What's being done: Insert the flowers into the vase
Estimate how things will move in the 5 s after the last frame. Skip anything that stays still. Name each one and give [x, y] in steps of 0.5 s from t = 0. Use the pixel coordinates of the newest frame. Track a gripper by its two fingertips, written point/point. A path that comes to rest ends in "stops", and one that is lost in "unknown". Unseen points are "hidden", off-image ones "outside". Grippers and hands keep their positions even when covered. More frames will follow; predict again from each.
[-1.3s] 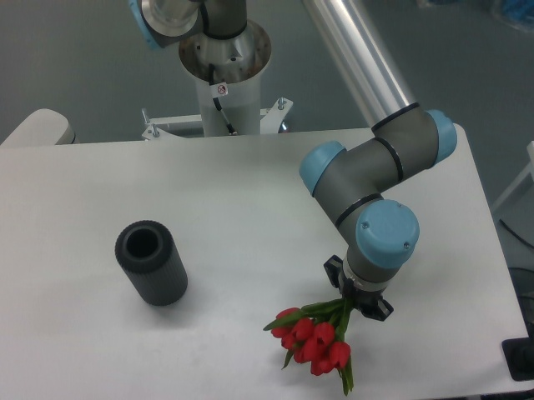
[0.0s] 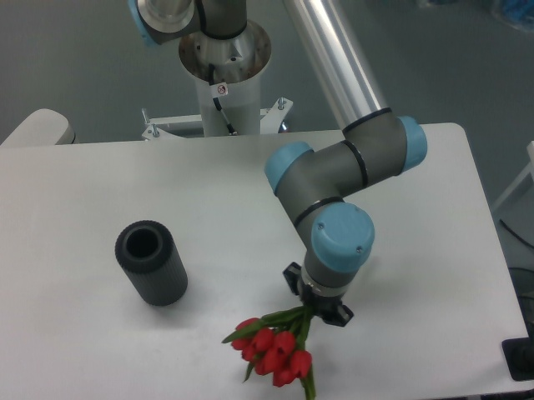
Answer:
red tulip bouquet: [281, 343] [239, 343] [182, 323] [131, 295] [108, 251] [107, 229] [112, 218] [115, 210] [113, 209] [115, 215] [119, 231]
gripper: [310, 309]/[310, 309] [266, 311]/[266, 311] [188, 316]/[188, 316] [137, 296]/[137, 296] [106, 262]/[106, 262] [104, 247]/[104, 247] [111, 241]/[111, 241] [116, 237]/[115, 237] [115, 240]/[111, 234] [120, 243]/[116, 234] [131, 259]/[123, 240]

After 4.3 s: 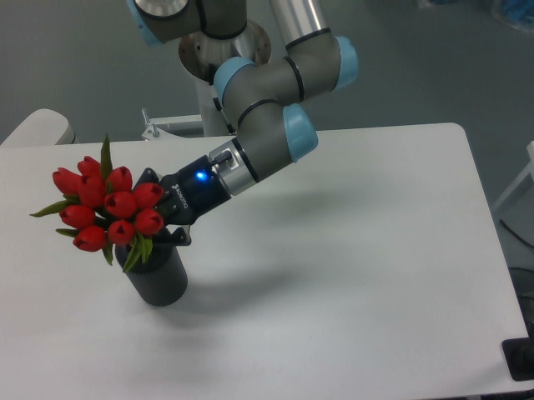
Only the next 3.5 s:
red tulip bouquet: [113, 208] [117, 224] [122, 240] [117, 233] [110, 223] stops
gripper: [117, 239]/[114, 232] [126, 251]/[120, 237] [147, 263]/[133, 234] [186, 263]/[160, 220] [221, 263]/[190, 221] [254, 272]/[221, 233] [309, 287]/[275, 252] [363, 301]/[329, 268]

